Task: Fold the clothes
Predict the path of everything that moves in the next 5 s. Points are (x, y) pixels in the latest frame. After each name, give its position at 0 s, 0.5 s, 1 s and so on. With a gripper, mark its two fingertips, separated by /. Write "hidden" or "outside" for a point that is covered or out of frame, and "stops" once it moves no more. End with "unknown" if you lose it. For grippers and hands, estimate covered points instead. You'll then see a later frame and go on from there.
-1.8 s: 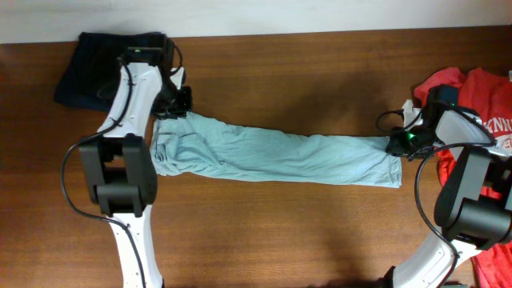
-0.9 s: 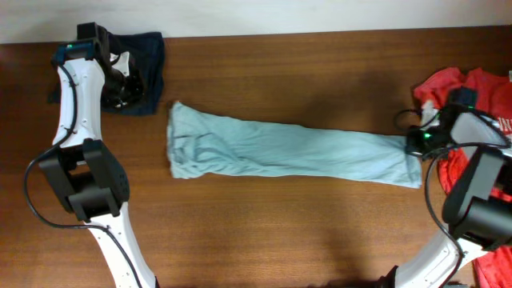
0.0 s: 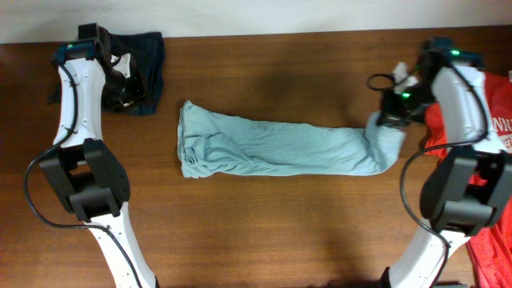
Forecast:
light blue shirt: (286, 147) (270, 146) (257, 146) stops
robot's right gripper: (376, 123)/(376, 123) (311, 119)/(312, 119) (285, 128)/(286, 128) (256, 133)/(274, 131) (303, 122)/(309, 121) (317, 139)/(317, 139) (312, 141)/(312, 141) (301, 145)/(301, 145) (282, 158)/(283, 158) (279, 136)/(280, 136) (273, 125)/(274, 125)

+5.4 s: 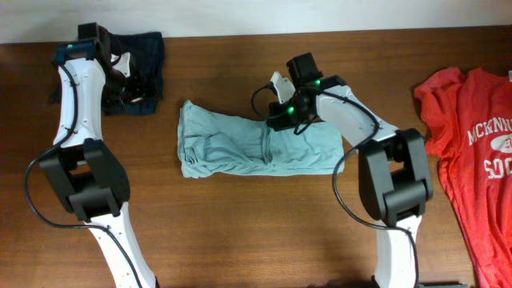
light blue shirt: (257, 146) (257, 146) (257, 146) (255, 146) (253, 147) (253, 147) (253, 147) (253, 147) (253, 147) (258, 147) (302, 142)
robot's right gripper: (268, 125)/(269, 125) (265, 130)/(266, 130) (277, 140)/(277, 140) (273, 170)/(273, 170) (290, 141)/(291, 141) (331, 138)/(351, 142) (325, 149)/(343, 151) (327, 146)/(338, 148) (325, 147)/(336, 149) (330, 149)/(330, 149) (382, 134)/(382, 134)

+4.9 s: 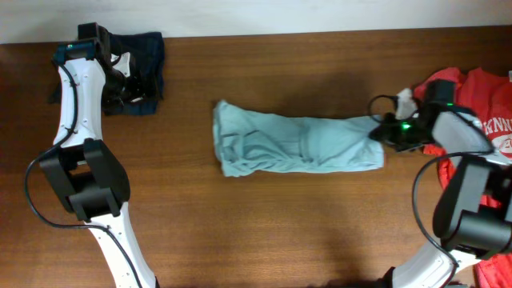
light blue shirt: (294, 143) (325, 136) (323, 134) (309, 135) (296, 136) (289, 136) (285, 136) stops
robot's left gripper: (130, 111)/(162, 98) (130, 111)/(162, 98) (130, 111)/(162, 98) (130, 111)/(162, 98) (130, 111)/(162, 98) (130, 111)/(162, 98) (130, 111)/(162, 98) (130, 111)/(162, 98) (132, 95)/(163, 83) (205, 103)/(224, 97) (244, 121)/(271, 121)
robot's right gripper: (375, 135)/(375, 136) (406, 113)/(406, 113) (356, 108)/(356, 108) (312, 112)/(312, 112) (278, 128)/(278, 128) (267, 130)/(268, 129) (254, 135)/(267, 129) (253, 125)/(273, 117) (340, 95)/(371, 97) (365, 92)/(397, 98) (365, 92)/(397, 98)

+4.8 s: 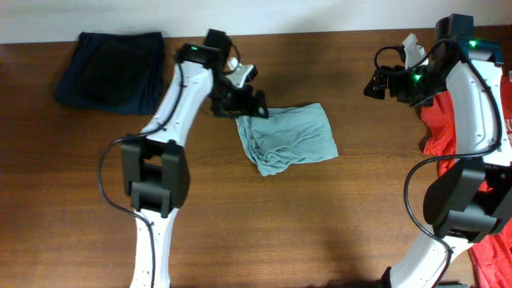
light blue shirt: (285, 136) (285, 136) (283, 133) (272, 128) (266, 125) stops
robot's left gripper: (238, 115)/(265, 114) (252, 127)/(276, 128) (265, 125)/(266, 126) (249, 107)/(251, 108) (210, 107)/(240, 109) (241, 109)/(241, 109) (256, 131)/(256, 131) (257, 151)/(257, 151) (258, 106)/(258, 106) (245, 115)/(245, 115) (227, 104)/(245, 103)

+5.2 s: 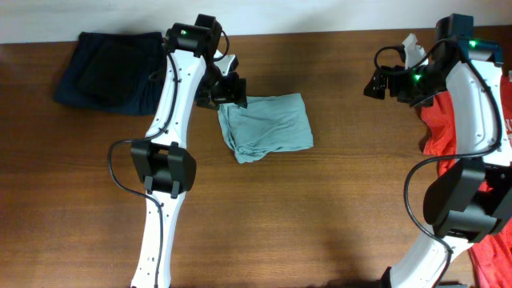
light blue shirt: (266, 126) (266, 126) (266, 126) (266, 126) (266, 126) (266, 128) (266, 131) (263, 133) (247, 113) (205, 72) (144, 46)
robot's left gripper: (221, 108)/(246, 105) (224, 96)/(254, 95) (207, 135)/(241, 134) (220, 131)/(253, 118) (221, 144)/(251, 126) (233, 146)/(249, 136) (239, 142)/(241, 141) (236, 132)/(239, 132) (225, 93)/(228, 94) (191, 51)/(194, 52) (130, 32)/(133, 33)

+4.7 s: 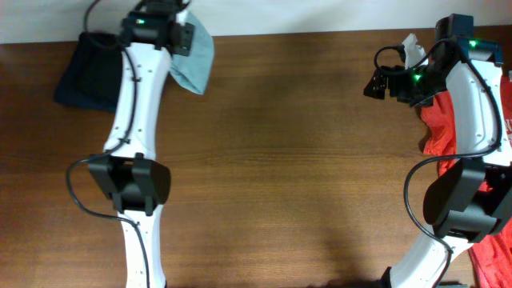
light blue shirt: (182, 50) (119, 44) (117, 42) (119, 40) (134, 40) (118, 50) (110, 56) (112, 57) (114, 58) (112, 62) (113, 62)
robot's left gripper: (166, 37)/(170, 38) (105, 36)/(109, 36) (100, 42)/(103, 42) (118, 25)/(121, 26) (124, 35)/(127, 36) (88, 45)/(91, 46) (65, 54)/(89, 60) (49, 38)/(66, 34) (91, 46)/(91, 46) (97, 68)/(97, 68) (92, 31)/(92, 31)

